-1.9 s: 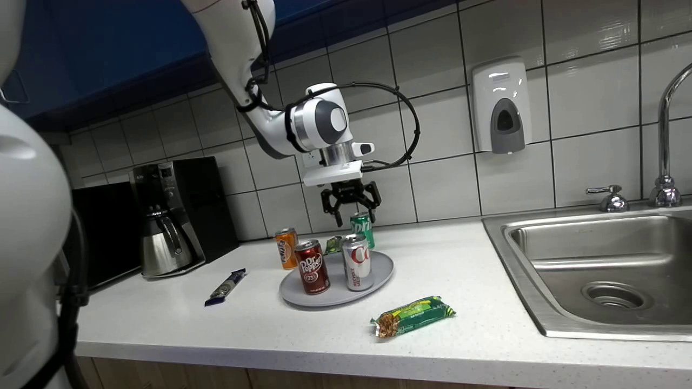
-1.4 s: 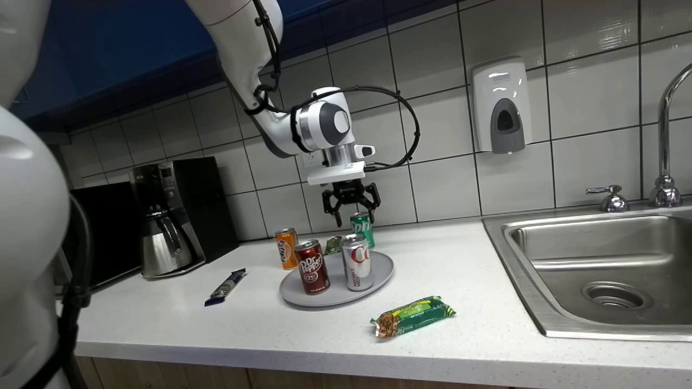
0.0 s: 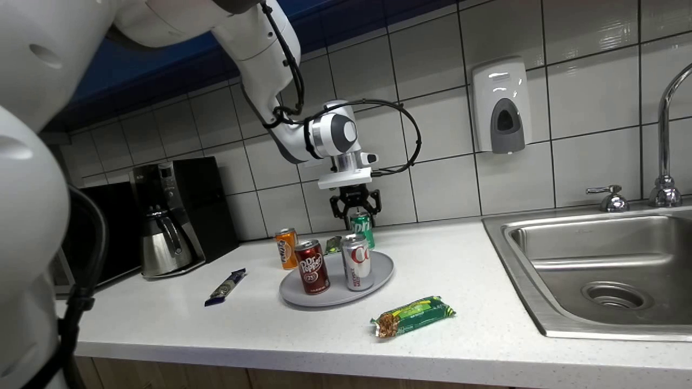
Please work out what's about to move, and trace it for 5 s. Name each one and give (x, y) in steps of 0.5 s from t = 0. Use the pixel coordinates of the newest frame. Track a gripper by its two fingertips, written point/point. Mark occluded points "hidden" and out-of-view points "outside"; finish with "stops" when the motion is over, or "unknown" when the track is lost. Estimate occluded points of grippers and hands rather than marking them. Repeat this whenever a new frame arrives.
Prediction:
green soda can: (363, 231) (361, 230) (357, 227) (350, 225) (348, 228) (347, 233) (353, 239) (357, 243) stops
gripper: (373, 226)/(349, 230) (371, 226)/(352, 229) (367, 222)/(348, 225) (360, 218)/(341, 221) (358, 223)/(338, 226) (359, 227)/(339, 230) (366, 234)/(345, 237) (371, 235)/(345, 237) (373, 227)/(341, 231) (372, 216)/(341, 220) (371, 208)/(340, 214)

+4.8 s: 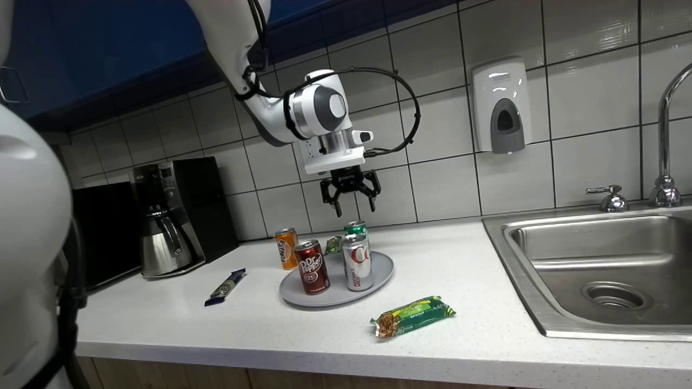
gripper: (373, 210)/(341, 216) (370, 207)/(338, 213) (371, 207)/(339, 214) (365, 207)/(335, 214) (348, 206)/(319, 213) (331, 203)/(303, 210) (318, 207)/(291, 213) (308, 214)/(280, 220) (304, 219)/(276, 225) (304, 225)/(276, 231) (300, 233)/(272, 238)

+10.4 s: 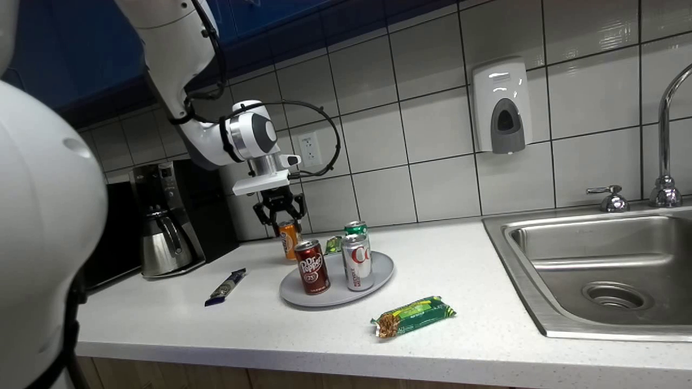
orange soda can: (292, 240) (295, 235) (298, 234) (304, 238) (311, 243) (316, 247) (321, 252) stops
gripper: (299, 230)/(279, 235) (302, 225)/(283, 230) (303, 221)/(284, 226) (310, 227)/(291, 231) (319, 232)/(299, 235) (322, 238)/(302, 240) (325, 240)/(306, 242) (331, 237)/(303, 240) (331, 227)/(303, 231) (326, 216)/(298, 221) (313, 215)/(286, 219)

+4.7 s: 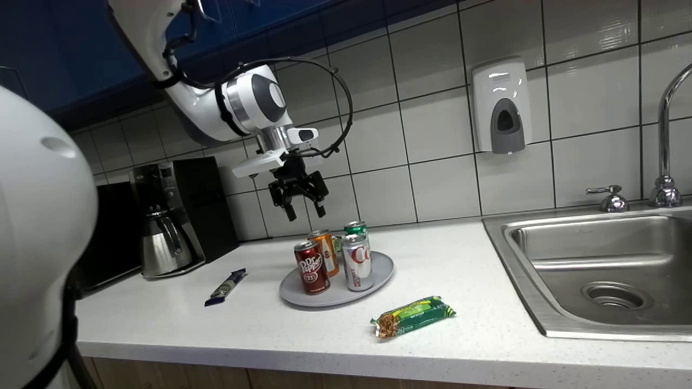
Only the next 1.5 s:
gripper: (322, 215)/(294, 219) (309, 215)/(282, 219) (300, 216)/(274, 219) (301, 217)/(275, 220)

